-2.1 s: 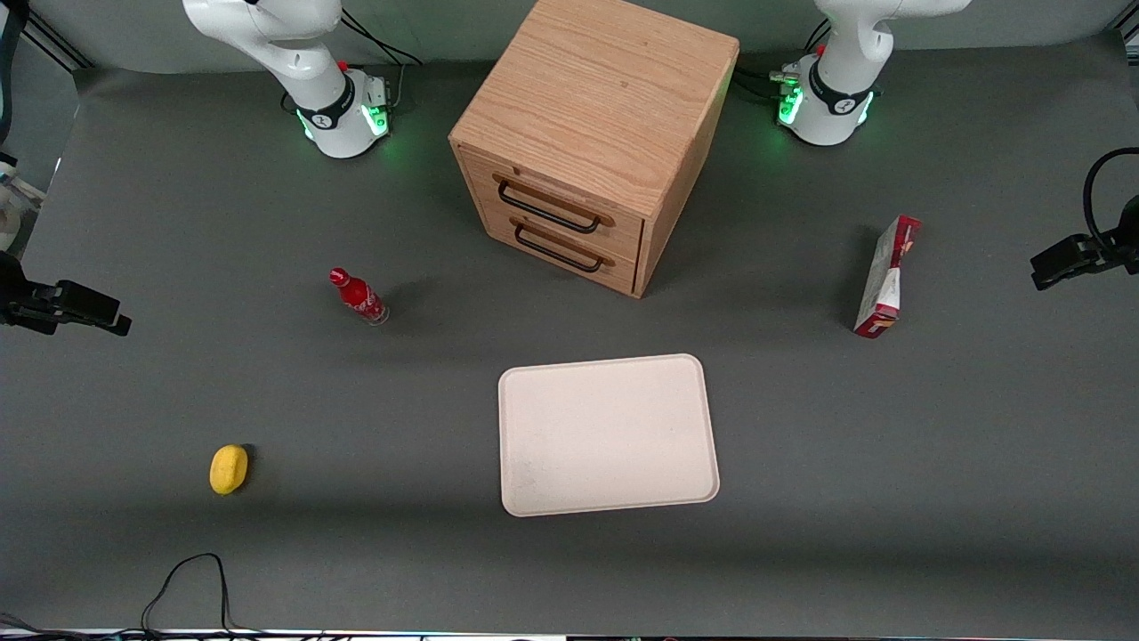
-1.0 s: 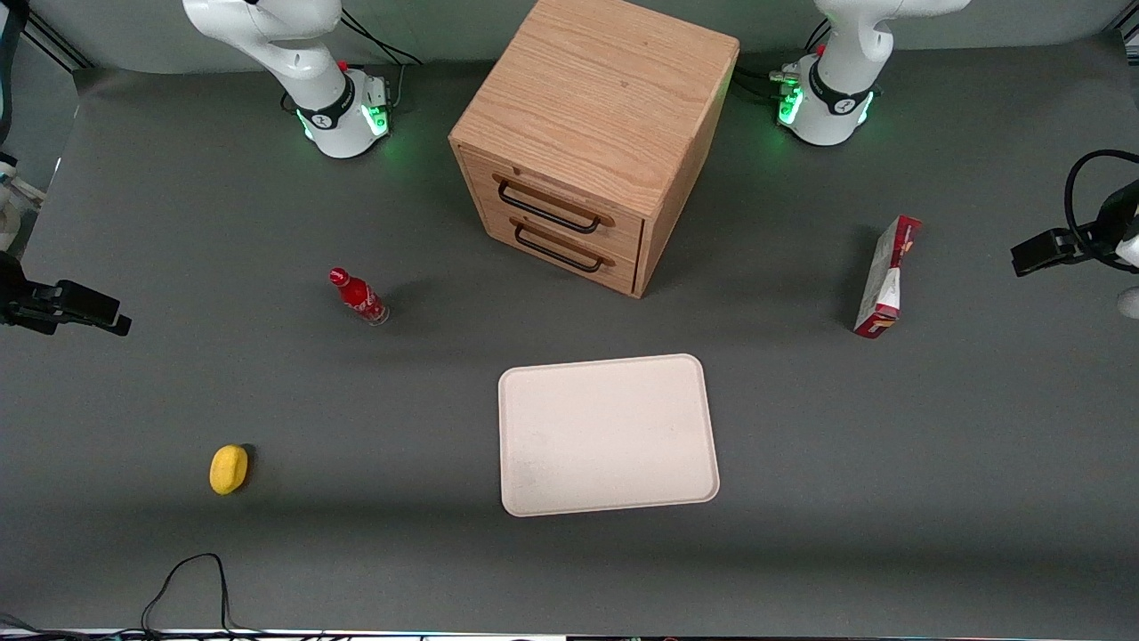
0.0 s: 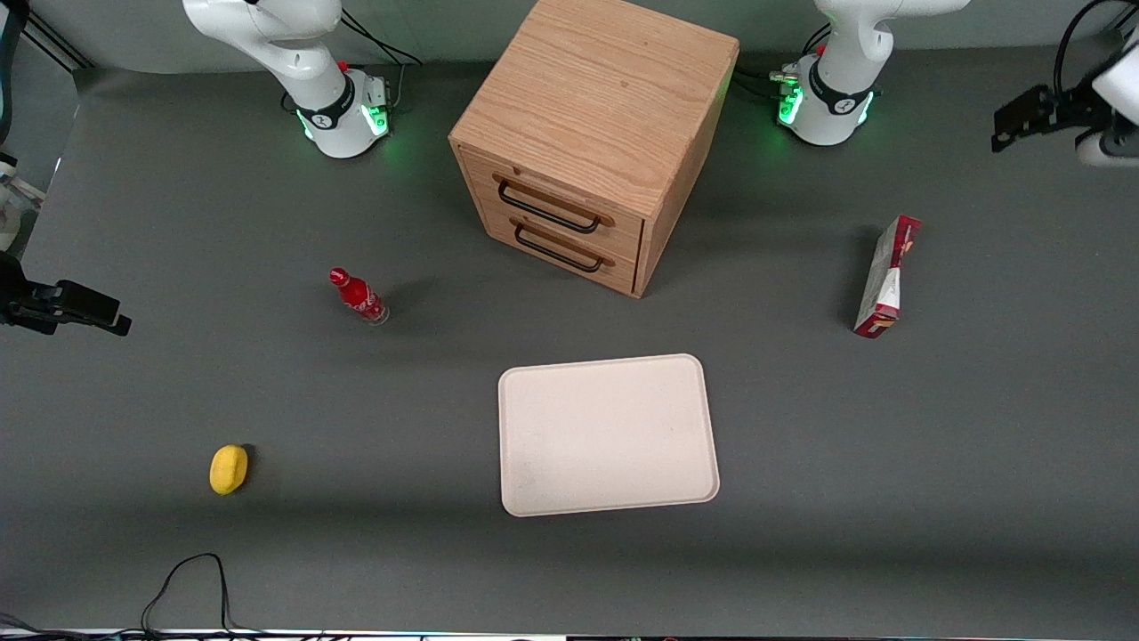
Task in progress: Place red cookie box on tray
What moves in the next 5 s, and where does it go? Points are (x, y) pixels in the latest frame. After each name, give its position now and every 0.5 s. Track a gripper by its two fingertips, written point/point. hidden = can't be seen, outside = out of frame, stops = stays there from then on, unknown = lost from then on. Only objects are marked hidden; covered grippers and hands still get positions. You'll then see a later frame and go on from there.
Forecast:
red cookie box: (886, 278) (886, 278) (886, 278) (886, 278) (886, 278) (886, 278) (888, 278) (894, 279) (956, 268) (1039, 228) (1021, 259)
gripper: (995, 145)/(1073, 146) (975, 146)/(1045, 157) (906, 210)/(962, 221) (880, 249)/(930, 260) (870, 261)/(918, 271) (873, 262)/(910, 270) (889, 267)/(891, 268) (894, 270)/(896, 270) (955, 263)/(957, 263) (1042, 213)/(1044, 214) (1031, 244)/(1034, 244)

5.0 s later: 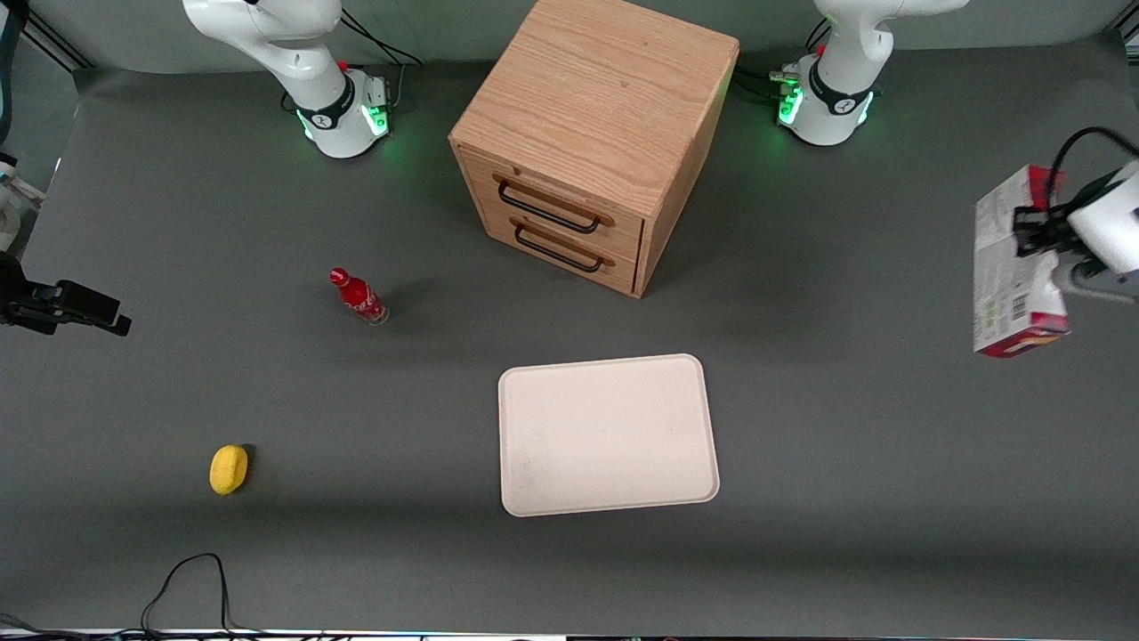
red cookie box: (1020, 262) (879, 325) (737, 389) (696, 410) (688, 416) stops
gripper: (1022, 249)/(1024, 250) (855, 314)/(858, 314) (731, 385)/(733, 384) (695, 404)/(696, 404) (681, 411)/(683, 411) (686, 417)/(688, 417) (675, 419)/(700, 415) (664, 420)/(714, 413) (684, 426)/(737, 416) (776, 378)/(839, 371) (891, 301)/(961, 289)

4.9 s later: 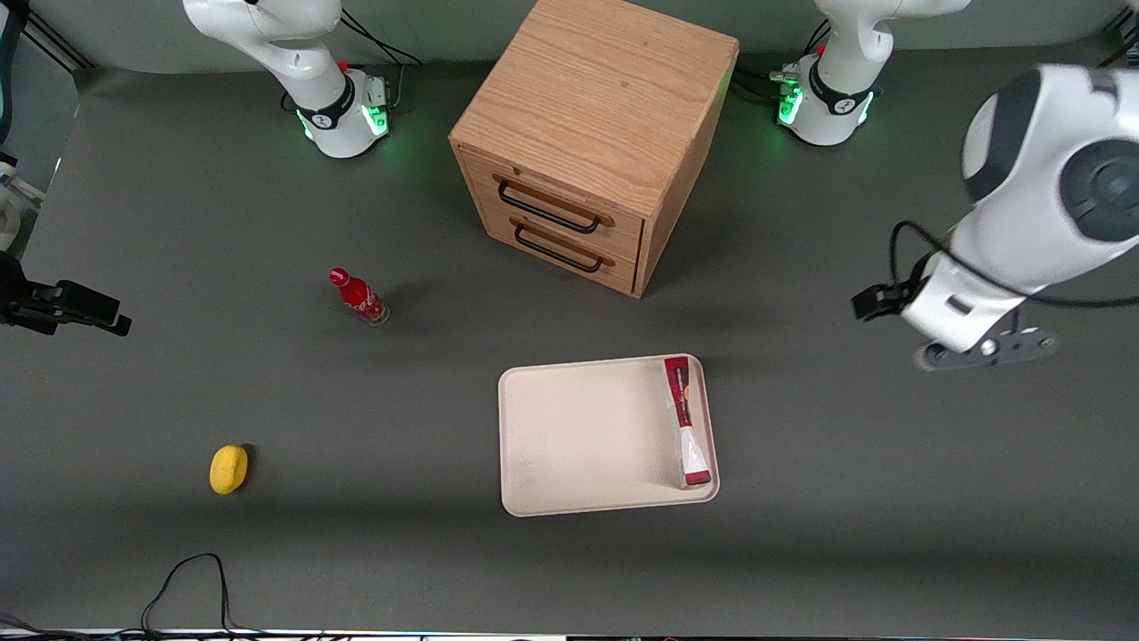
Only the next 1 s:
gripper: (869, 314)/(938, 304) (962, 270)/(1037, 257) (993, 267)/(1067, 258)

